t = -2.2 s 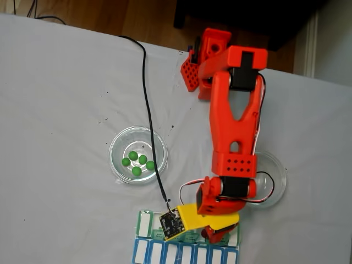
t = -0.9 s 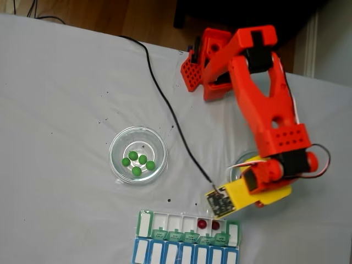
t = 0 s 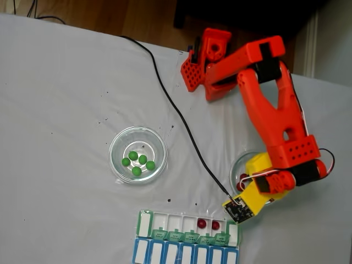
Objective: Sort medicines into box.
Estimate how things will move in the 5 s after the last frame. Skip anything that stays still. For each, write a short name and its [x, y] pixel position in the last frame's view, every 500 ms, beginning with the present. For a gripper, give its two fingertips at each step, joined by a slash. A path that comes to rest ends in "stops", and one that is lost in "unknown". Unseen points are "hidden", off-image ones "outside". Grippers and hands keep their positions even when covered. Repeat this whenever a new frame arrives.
dark red pill: [244, 178] [244, 178] [242, 176] [241, 176] hidden hidden hidden hidden hidden [246, 170] hidden
red robot gripper: [253, 180]/[257, 188] [249, 179]/[254, 186] [246, 176]/[251, 184] [245, 176]/[250, 184] [245, 176]/[250, 184] [244, 176]/[250, 184] [244, 176]/[249, 183] [244, 176]/[249, 182] [245, 174]/[249, 181] [248, 169]/[252, 176] [251, 178]/[255, 185]

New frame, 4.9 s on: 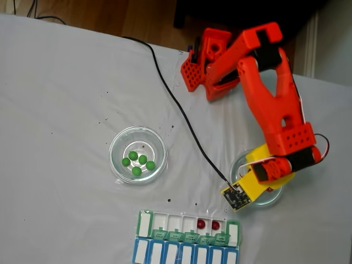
dark red pill: hidden hidden [230, 202] [214, 211] [197, 219] [191, 225] [189, 229] [190, 228] [190, 234] [188, 236] [190, 232]
red robot gripper: [254, 175]/[258, 182] [242, 187]/[245, 196] [229, 199]/[231, 209] [213, 207]/[214, 216] [197, 215]/[197, 223] [190, 221]/[190, 231] [188, 225]/[188, 236] [189, 224]/[189, 236] [190, 227]/[192, 242] [189, 228]/[192, 244] [191, 226]/[192, 241]

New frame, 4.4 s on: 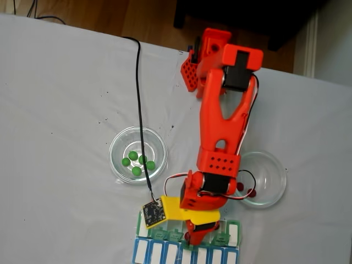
dark red pill: [188, 236] [190, 233] [191, 229] [191, 232] [189, 227] [188, 223] stops
red robot gripper: [189, 229]/[191, 245] [190, 227]/[192, 241] [191, 224]/[193, 238] [191, 226]/[193, 241] [192, 225]/[195, 241] [206, 216]/[209, 229] [229, 200]/[232, 211] [252, 185]/[256, 192] [254, 183]/[258, 189] [253, 184]/[257, 192] [253, 185]/[258, 194]

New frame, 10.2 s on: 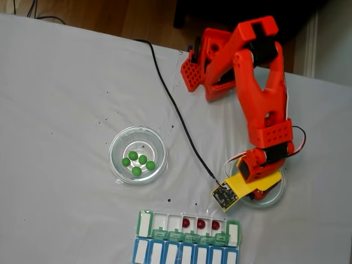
dark red pill: [252, 195] [252, 195] [251, 195] hidden hidden hidden hidden [229, 199] [201, 212] [178, 217] [167, 221]
red robot gripper: [248, 189]/[255, 199] [248, 189]/[254, 199] [247, 190]/[253, 198] [246, 186]/[251, 193] [244, 179]/[249, 187] [244, 174]/[249, 182] [244, 180]/[248, 189] [229, 195]/[231, 206] [201, 208]/[201, 220] [179, 213]/[178, 224] [168, 216]/[167, 225]

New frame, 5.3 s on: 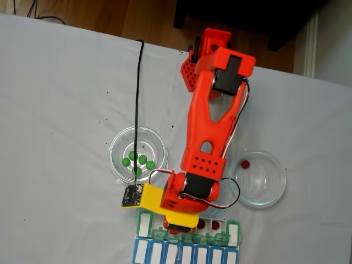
dark red pill: [167, 224] [172, 227] [173, 232] [174, 229] [174, 221] stops
red robot gripper: [168, 219]/[167, 229] [172, 222]/[171, 234] [174, 226]/[175, 240] [176, 225]/[177, 240] [179, 220]/[179, 234] [212, 198]/[212, 205] [241, 180]/[244, 185] [250, 171]/[252, 177] [250, 169]/[253, 175] [249, 168]/[253, 175] [248, 167]/[252, 175]

